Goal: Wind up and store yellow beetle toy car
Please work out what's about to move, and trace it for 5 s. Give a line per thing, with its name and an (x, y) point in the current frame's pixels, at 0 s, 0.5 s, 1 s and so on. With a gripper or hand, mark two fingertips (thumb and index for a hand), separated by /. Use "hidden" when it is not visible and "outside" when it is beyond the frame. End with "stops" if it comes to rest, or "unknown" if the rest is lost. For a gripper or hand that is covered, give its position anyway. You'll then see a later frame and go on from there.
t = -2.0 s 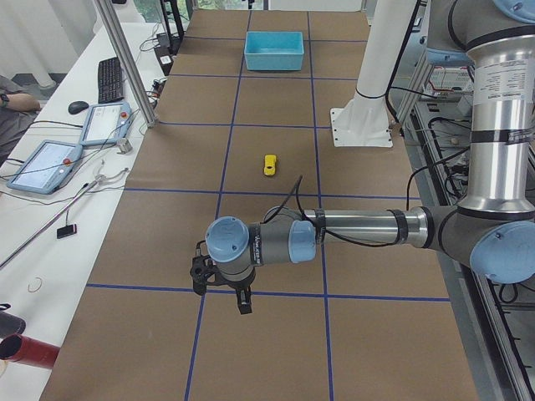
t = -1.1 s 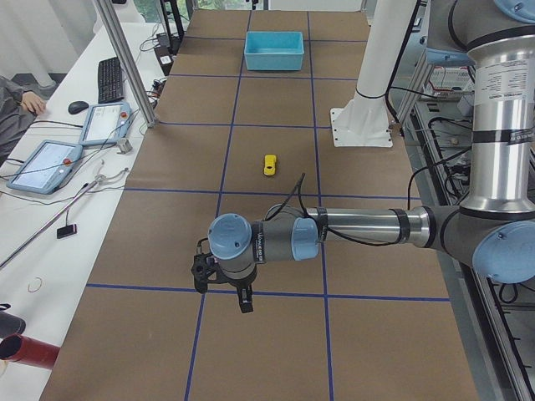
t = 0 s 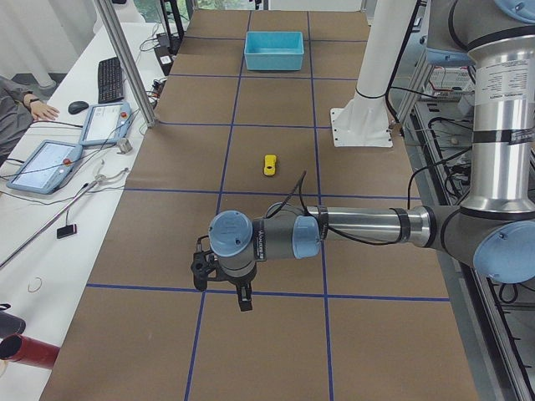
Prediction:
robot's left gripper: (246, 302)/(243, 270) (243, 295)/(241, 263) (236, 259)/(237, 229) (235, 197)/(243, 174) (244, 147)/(260, 133) (252, 130)/(271, 120) (259, 129)/(279, 122) (262, 133)/(283, 130) (264, 135)/(284, 135) (264, 143)/(284, 142) (265, 150)/(285, 149)

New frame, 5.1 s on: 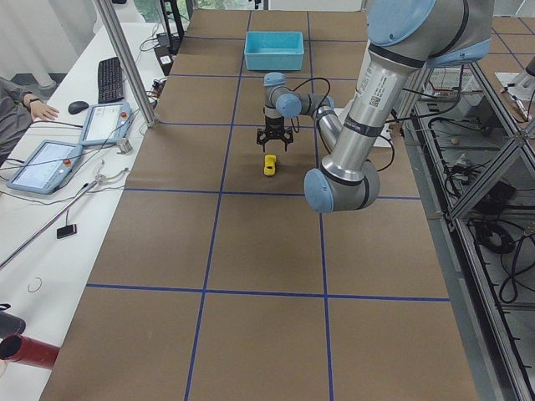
robot's left gripper: (265, 152)/(285, 151) (261, 157)/(281, 157) (260, 160)/(280, 160) (260, 162)/(278, 162) (263, 163)/(276, 163) (263, 161)/(274, 161) (260, 158)/(270, 159) (259, 157)/(270, 157) (259, 160)/(270, 160) (260, 164)/(270, 164) (260, 170)/(271, 170)

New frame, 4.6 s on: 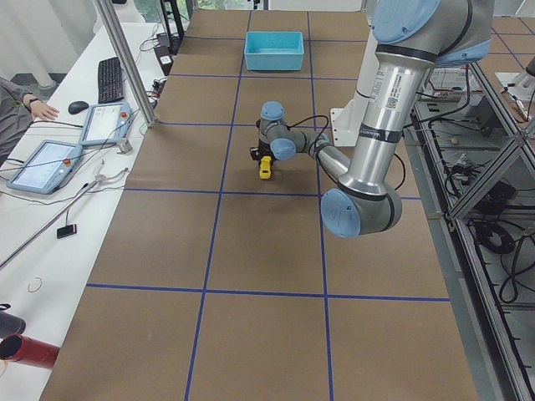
yellow beetle toy car: (265, 167) (265, 173) (266, 178) (267, 182) (268, 185) (268, 188) hidden hidden hidden hidden (269, 77)
human hand with wristwatch: (43, 119)/(55, 118) (43, 119)/(55, 118) (43, 119)/(55, 118) (43, 119)/(55, 118) (43, 119)/(55, 118) (43, 119)/(55, 118) (43, 119)/(55, 118) (43, 119)/(55, 118) (41, 119)/(54, 118) (36, 120)/(52, 119) (33, 120)/(50, 119)
robot's left gripper: (260, 165)/(271, 165) (260, 171)/(271, 171) (261, 175)/(272, 175) (261, 179)/(272, 178) (261, 182)/(272, 182) (263, 185)/(274, 184) (264, 186)/(275, 185) (261, 187)/(277, 186) (258, 187)/(279, 185) (255, 186)/(276, 183) (242, 194)/(265, 189)

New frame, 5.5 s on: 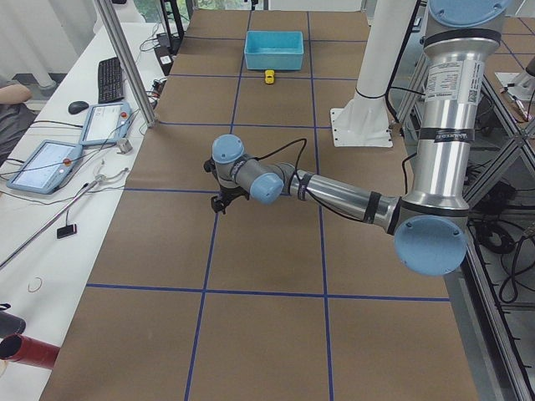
robot's left gripper: (224, 212)/(246, 199) (212, 254)/(229, 232) (214, 279)/(226, 252) (224, 297)/(233, 266) (227, 300)/(235, 269) (229, 303)/(236, 272) (233, 307)/(240, 276) stops
robot's right gripper: (256, 13)/(249, 5) (249, 18)/(240, 11) (242, 27)/(231, 20) (245, 40)/(231, 35) (256, 52)/(241, 52) (258, 56)/(242, 56) (268, 65)/(252, 66) (271, 69)/(256, 69) (275, 72)/(260, 73) (278, 73)/(262, 75) (278, 75)/(264, 77)

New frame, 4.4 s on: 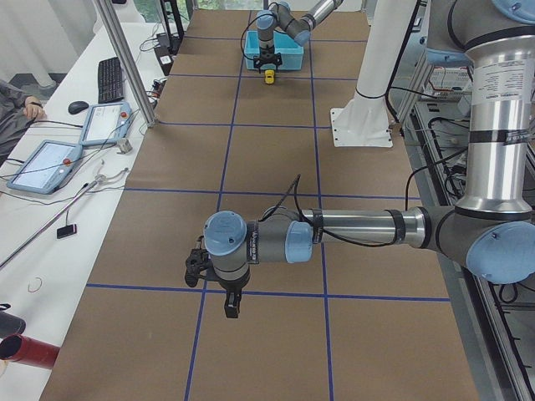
yellow beetle toy car: (269, 77) (269, 77) (269, 77) (267, 70) (270, 62) (274, 53) (277, 44) (277, 47) (276, 49) stops
human hand with wristwatch: (32, 106)/(34, 118) (32, 106)/(35, 118) (32, 106)/(35, 119) (32, 106)/(35, 119) (32, 106)/(35, 119) (32, 106)/(35, 119) (32, 106)/(35, 119) (32, 106)/(35, 119) (20, 102)/(21, 112) (8, 97)/(6, 105) outside
robot's right gripper: (277, 73)/(262, 75) (278, 75)/(264, 77) (277, 77)/(266, 78) (273, 74)/(265, 75) (274, 51)/(266, 52) (283, 42)/(275, 42) (284, 47)/(277, 47) (283, 49)/(276, 49) (285, 48)/(274, 49) (284, 37)/(269, 37) (283, 17)/(271, 12)

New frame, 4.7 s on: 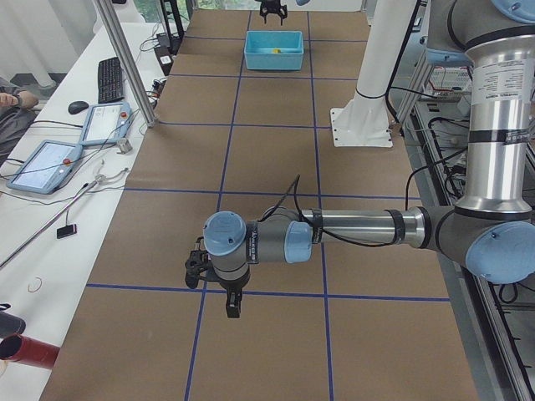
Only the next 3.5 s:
human hand with wristwatch: (3, 95)/(0, 102) outside outside outside outside outside outside (33, 105)/(36, 117)
robot's right gripper: (283, 28)/(269, 26) (282, 12)/(274, 6) (280, 9)/(279, 2) (270, 7)/(277, 0) (265, 8)/(272, 2) (267, 10)/(272, 5) stops

